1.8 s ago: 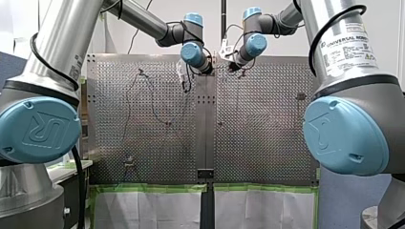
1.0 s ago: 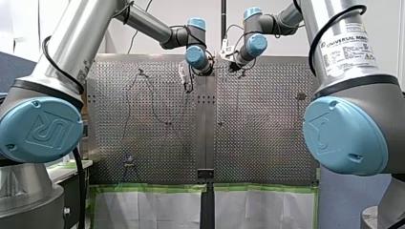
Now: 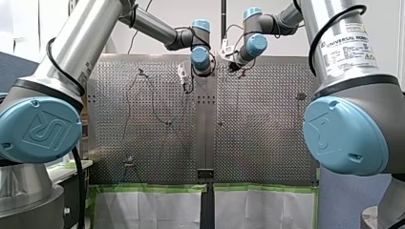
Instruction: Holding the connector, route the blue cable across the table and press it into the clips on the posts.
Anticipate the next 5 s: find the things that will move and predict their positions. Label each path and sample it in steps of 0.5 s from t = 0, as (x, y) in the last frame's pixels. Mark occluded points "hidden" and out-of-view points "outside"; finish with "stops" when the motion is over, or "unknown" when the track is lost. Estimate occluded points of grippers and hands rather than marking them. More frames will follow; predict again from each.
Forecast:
robot's left gripper: (207, 71) (206, 79) (204, 87) (204, 99) (205, 123) (210, 119) (214, 122) (211, 121) (213, 126) (209, 123) (207, 122)
robot's right gripper: (231, 67) (230, 72) (231, 83) (234, 96) (241, 109) (245, 114) (249, 121) (249, 122) (251, 122) (255, 123) (257, 121)

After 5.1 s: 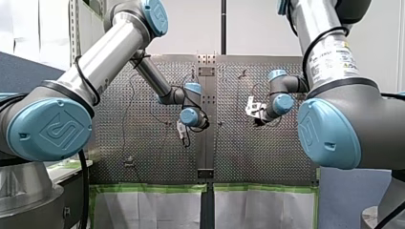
robot's left gripper: (207, 122) (208, 124) (209, 119) (222, 121) (231, 114) (238, 122) (238, 126) (239, 119) (238, 118) (237, 119) (238, 116)
robot's right gripper: (256, 122) (256, 120) (258, 120) (257, 120) (257, 114) (263, 111) (263, 111) (263, 111) (263, 111) (262, 110) (262, 104)

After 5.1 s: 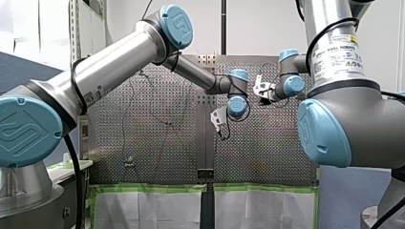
robot's left gripper: (237, 113) (237, 96) (240, 86) (240, 79) (237, 78) (235, 77) stops
robot's right gripper: (262, 100) (263, 86) (264, 73) (264, 70) (262, 65) (262, 69) stops

